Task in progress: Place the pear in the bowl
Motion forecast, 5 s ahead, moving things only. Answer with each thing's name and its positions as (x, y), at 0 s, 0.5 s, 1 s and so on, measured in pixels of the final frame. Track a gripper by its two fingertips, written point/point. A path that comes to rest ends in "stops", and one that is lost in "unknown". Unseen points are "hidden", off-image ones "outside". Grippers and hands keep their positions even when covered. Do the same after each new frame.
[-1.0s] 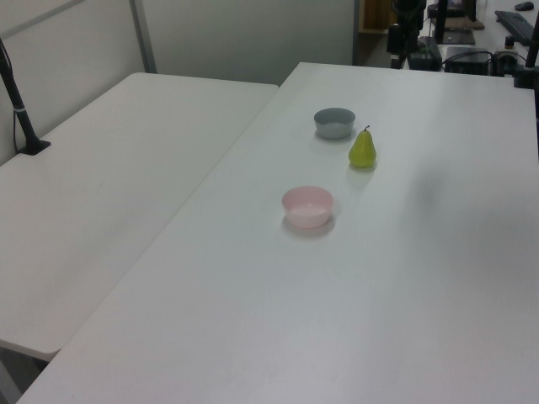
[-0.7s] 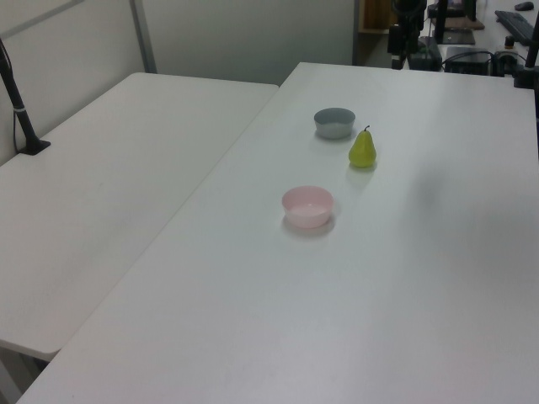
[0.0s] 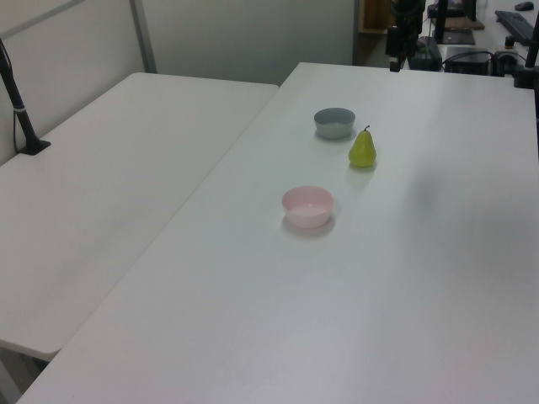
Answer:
green pear: (362, 151) (362, 151) (362, 151) (362, 150) (361, 138) (360, 111) (328, 147) (310, 182) (307, 204) stops
gripper: (409, 58)/(395, 72) (394, 80)/(380, 96) (370, 121)/(359, 139) (365, 143)/(356, 162) (364, 135)/(357, 152) (363, 107)/(355, 122) (328, 143)/(320, 161) (311, 179)/(304, 199) (312, 195)/(303, 219) (310, 161)/(300, 183) (367, 101)/(355, 118)

